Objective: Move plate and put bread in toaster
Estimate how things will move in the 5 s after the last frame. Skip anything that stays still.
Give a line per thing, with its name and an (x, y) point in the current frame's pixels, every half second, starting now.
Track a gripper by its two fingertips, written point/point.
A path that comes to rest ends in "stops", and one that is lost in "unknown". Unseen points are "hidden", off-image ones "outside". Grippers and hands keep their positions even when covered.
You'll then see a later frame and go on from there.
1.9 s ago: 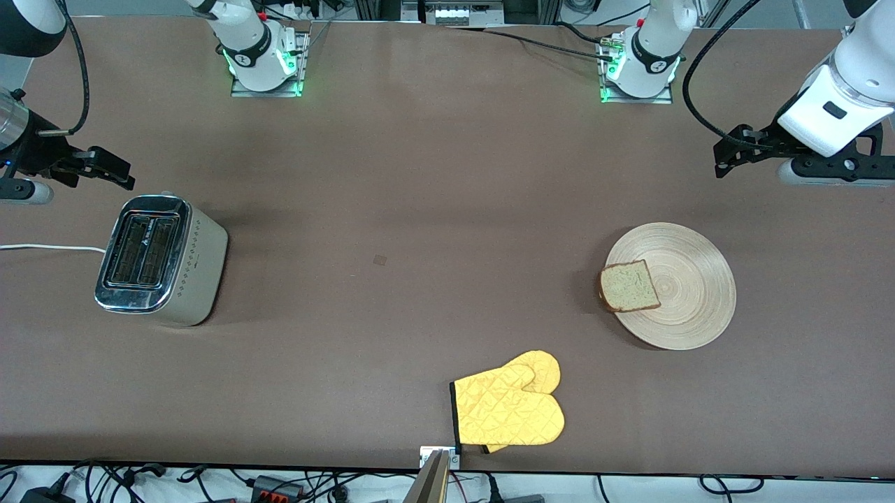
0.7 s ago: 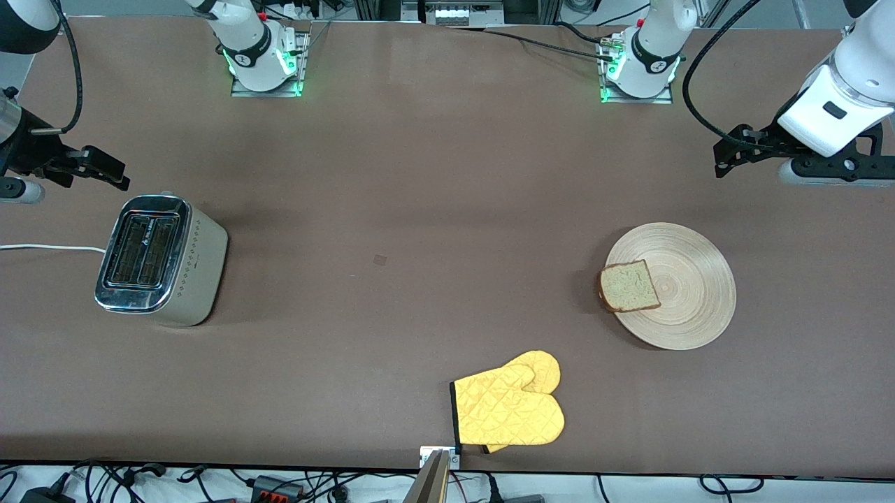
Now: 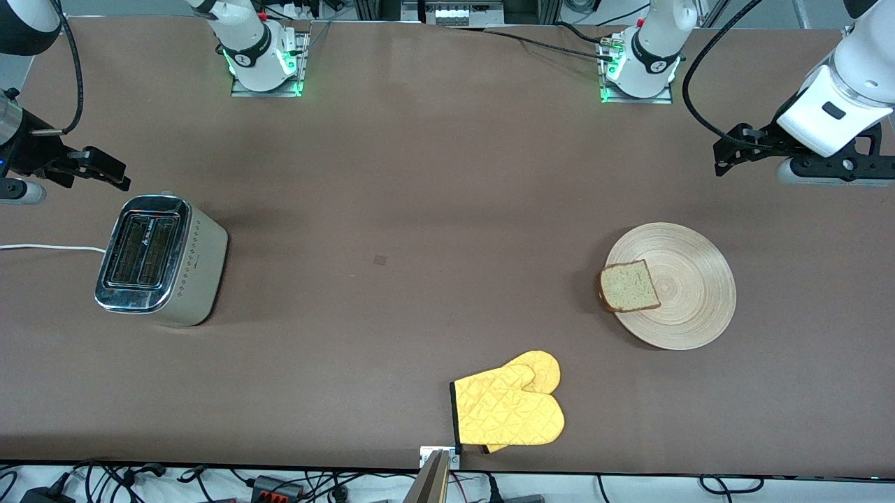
slice of bread: (629, 286) (629, 286) (629, 286) (629, 286) (629, 286) (629, 286) (629, 286) (629, 286) (628, 286) (625, 275) (622, 264)
robot's left gripper: (719, 171)/(777, 173) (732, 170)/(784, 169) (757, 196)/(794, 189) (792, 226)/(800, 228) (764, 256)/(761, 259) (742, 272)/(741, 276) (730, 270)/(729, 278) (715, 271)/(713, 277) (704, 275)/(703, 278) stops

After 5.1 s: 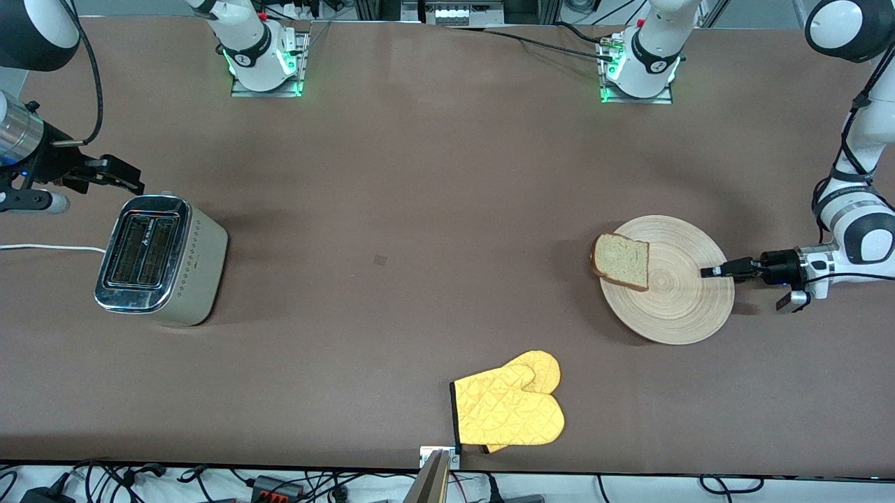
round wooden plate: (667, 279) (602, 283) (536, 287) (482, 284) (466, 279) stops
slice of bread: (621, 261) (556, 266) (492, 270) (437, 271) (422, 267) stops
robot's left gripper: (701, 274)/(700, 275) (656, 283)/(656, 284) (577, 281)/(578, 282) (521, 274)/(522, 275) (505, 269)/(506, 270) (503, 268)/(510, 271) (535, 273)/(543, 288) (590, 269)/(596, 294) (625, 261)/(630, 289) (667, 243)/(677, 266) (711, 226)/(739, 249)
robot's right gripper: (97, 189)/(146, 191) (146, 205)/(192, 204) (186, 208)/(230, 204) (215, 219)/(254, 215) (258, 242)/(295, 238) (291, 252)/(328, 245) (318, 254)/(353, 248) (351, 262)/(383, 258) (392, 261)/(422, 259) (394, 269)/(420, 268) (395, 269)/(419, 267)

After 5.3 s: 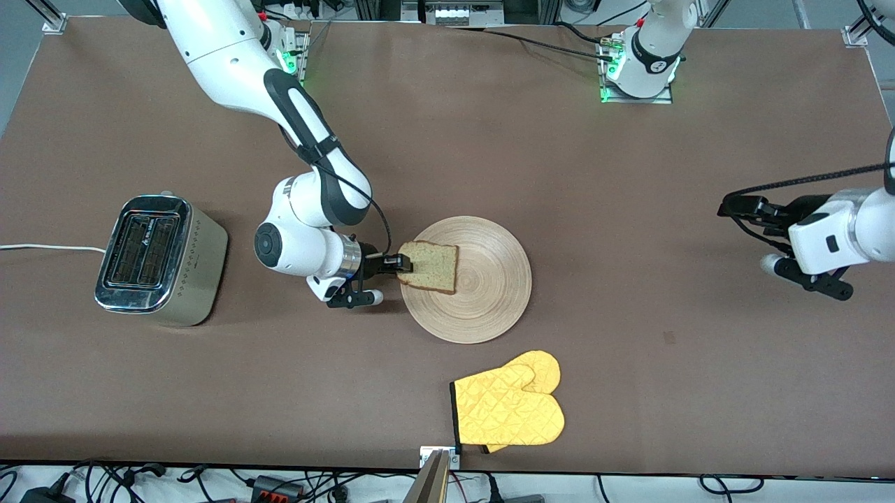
slice of bread: (428, 267) (408, 273) (355, 272) (238, 258) (175, 247) (145, 243) (133, 240) (138, 239) (140, 245) (141, 247) (148, 246)
robot's left gripper: (722, 210)/(762, 228) (719, 195)/(770, 206) (753, 190)/(809, 191) (746, 185)/(803, 188) stops
robot's right gripper: (398, 270)/(416, 268) (401, 272)/(405, 271) (342, 274)/(345, 273) (219, 255)/(224, 255) (147, 243)/(153, 243) (119, 237)/(125, 238) (113, 235)/(119, 235) (119, 233)/(124, 233) (121, 240)/(126, 241) (123, 245)/(129, 245) (139, 243)/(144, 244)

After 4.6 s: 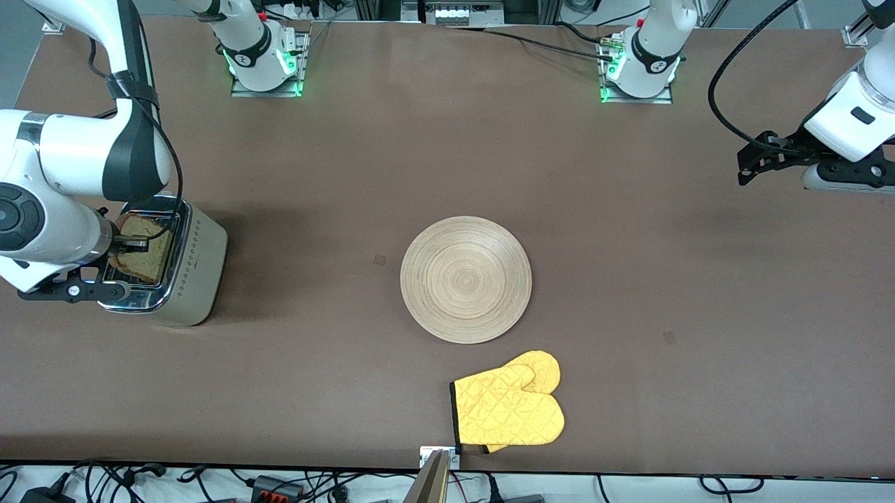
robot's right gripper: (124, 245)/(130, 245) (140, 244)/(148, 244) (114, 253)/(159, 256) (107, 255)/(157, 260) (97, 258)/(147, 263) (59, 249)/(109, 255) (69, 236)/(120, 242) (81, 215)/(131, 220) (72, 201)/(122, 205) (73, 193)/(124, 197) (73, 193)/(124, 196)

